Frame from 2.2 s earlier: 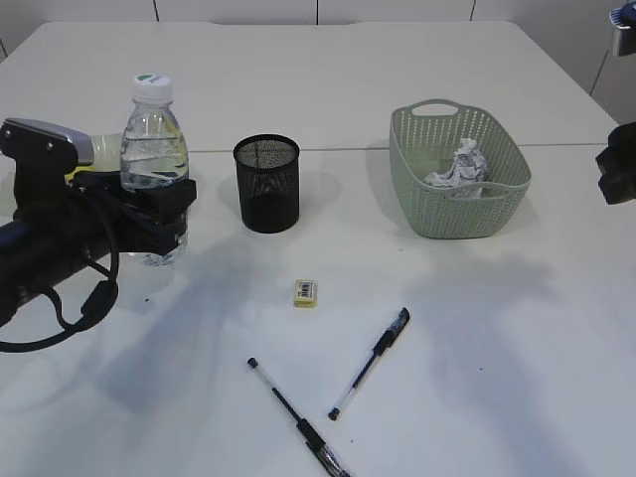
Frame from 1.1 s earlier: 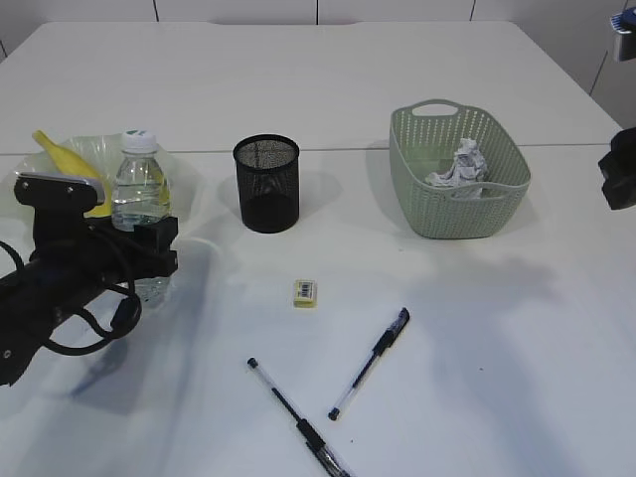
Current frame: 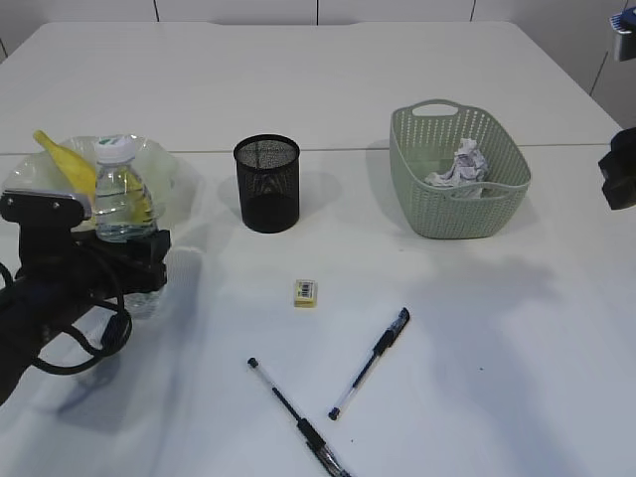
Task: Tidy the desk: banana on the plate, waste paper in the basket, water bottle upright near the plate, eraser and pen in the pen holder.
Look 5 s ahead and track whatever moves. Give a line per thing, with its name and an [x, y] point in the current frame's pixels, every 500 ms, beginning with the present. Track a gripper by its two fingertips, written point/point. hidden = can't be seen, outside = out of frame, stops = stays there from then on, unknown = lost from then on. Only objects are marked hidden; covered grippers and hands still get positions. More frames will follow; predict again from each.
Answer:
clear water bottle with green label: [127, 231] [117, 247] [117, 244] stops
robot's left gripper: [120, 235]/[163, 238] [117, 250]/[160, 254] [98, 233]/[149, 237] [75, 195]/[130, 201] [38, 146]/[98, 151] outside/[47, 177] outside outside outside outside outside
robot's right gripper: [618, 197]/outside [618, 197]/outside [618, 197]/outside [618, 197]/outside [608, 200]/outside [572, 210]/[632, 200] [487, 231]/[540, 217] [404, 208]/[454, 201] [322, 252]/[367, 240] [291, 251]/[333, 242] [266, 263]/[311, 261]

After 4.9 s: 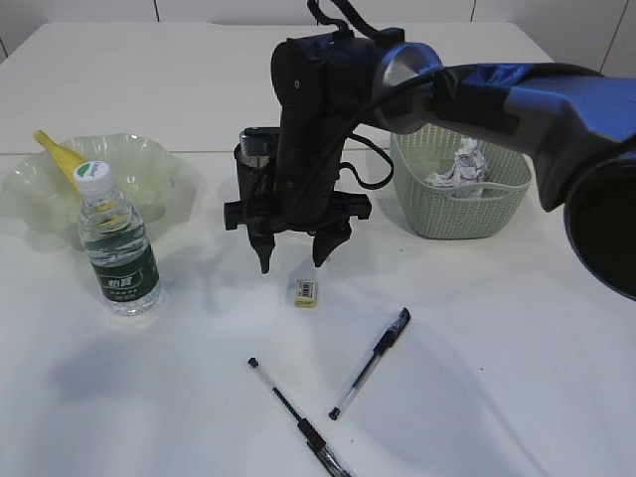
small yellow eraser: [305, 293] [305, 293] [305, 293] [305, 293] [305, 293] [303, 293] [305, 265] [307, 196] hidden hidden hidden
robot's right gripper: [266, 265]/[310, 260] [263, 267]/[308, 273] [273, 279]/[317, 283] [276, 288]/[320, 290] [282, 290]/[320, 291] [292, 295]/[309, 295] [292, 286]/[306, 285] [300, 195]/[313, 193] [280, 126]/[294, 123] [266, 130]/[279, 128] [251, 116]/[264, 114]

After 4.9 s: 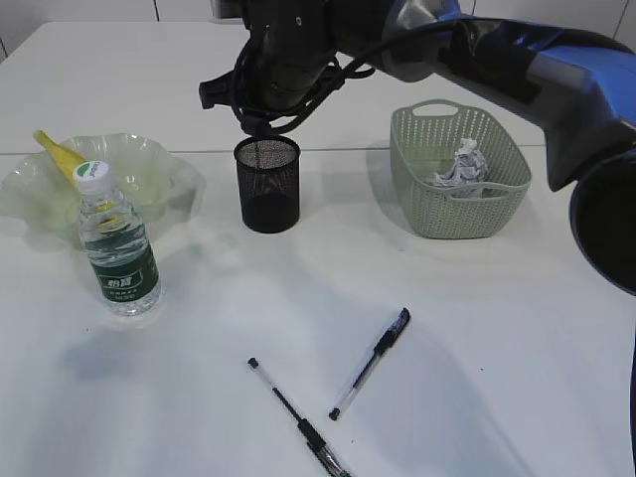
robot's right gripper: [251, 115]/[264, 113] [254, 142]/[266, 140] [256, 148]/[276, 144] [261, 145]/[283, 141] [281, 127]/[304, 120] [255, 113]/[280, 109] [301, 154]/[327, 148] [369, 231]/[398, 222] [397, 339]/[431, 343] [376, 365]/[408, 375] [359, 373]/[403, 389]

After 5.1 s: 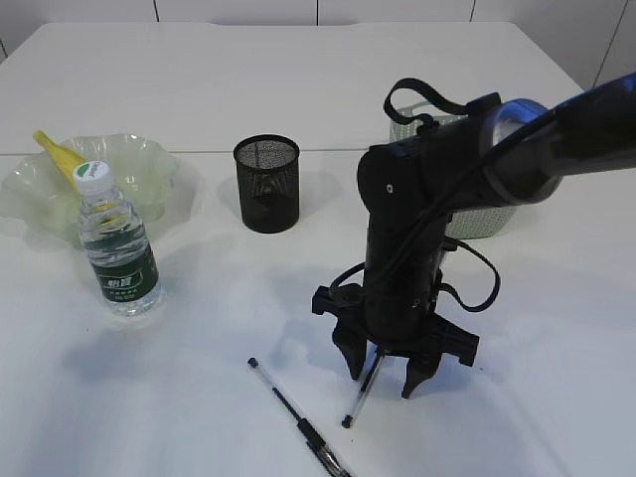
black gel pen: [375, 367] [381, 370] [382, 370] [386, 366] [377, 317] [351, 211] [307, 118] [280, 111] [264, 107] [278, 79] [272, 78]
robot's right gripper: [358, 376]/[401, 392] [351, 370]/[392, 386] [369, 360]/[405, 374] [386, 364]/[392, 366] [386, 316]/[391, 317] [372, 207]/[376, 207] [298, 108]/[302, 107] [281, 100]/[285, 98] [262, 109]/[265, 108] [275, 85]/[278, 84] [265, 79]/[269, 78]

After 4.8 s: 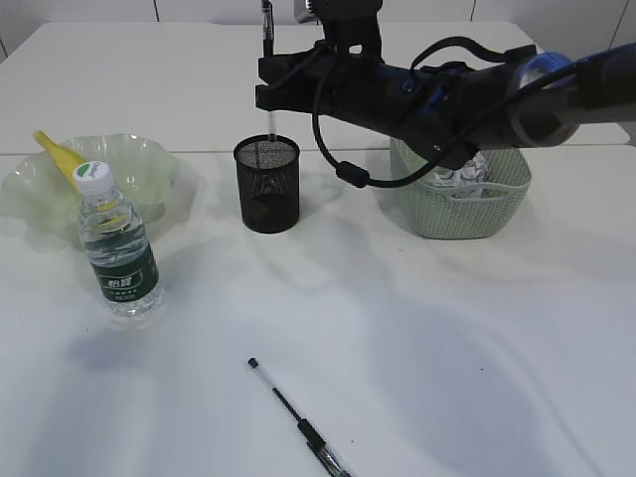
black gel pen: [269, 68] [276, 93] [279, 118] [270, 143] [261, 168] stops
robot's right gripper: [267, 69]/[270, 68] [274, 96]/[277, 95] [278, 108]/[281, 107] [281, 113]/[286, 111] [275, 114]/[292, 109] [282, 107]/[300, 104] [335, 58]/[357, 59] [324, 167]/[346, 162] [373, 244]/[392, 236] [492, 328]/[513, 315] [585, 360]/[609, 346]

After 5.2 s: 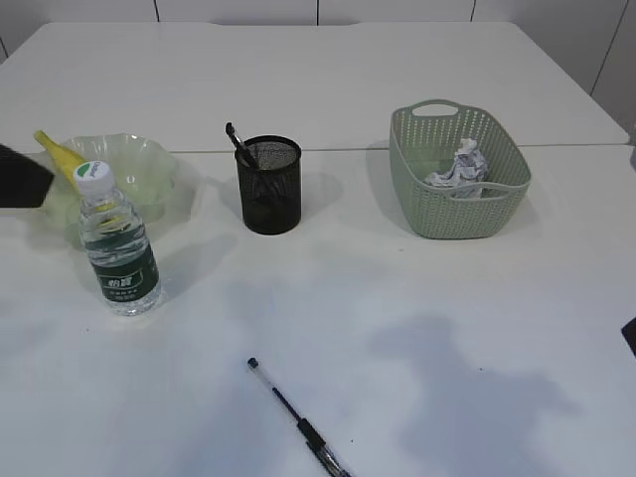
black gel pen: [301, 422] [301, 422] [301, 422] [301, 422] [301, 422] [301, 422] [301, 422] [301, 422] [301, 423] [299, 426] [298, 435]
robot's left gripper: outside/[29, 186] [167, 207]/[189, 251] [279, 302]/[270, 359] [324, 336]/[309, 381] [333, 365]/[312, 404] [324, 422]/[298, 457] [312, 416]/[290, 447] [313, 416]/[293, 445] [312, 416]/[293, 445] [317, 427]/[300, 454] [311, 440]/[308, 444]
robot's right gripper: [634, 343]/outside outside outside outside outside stops

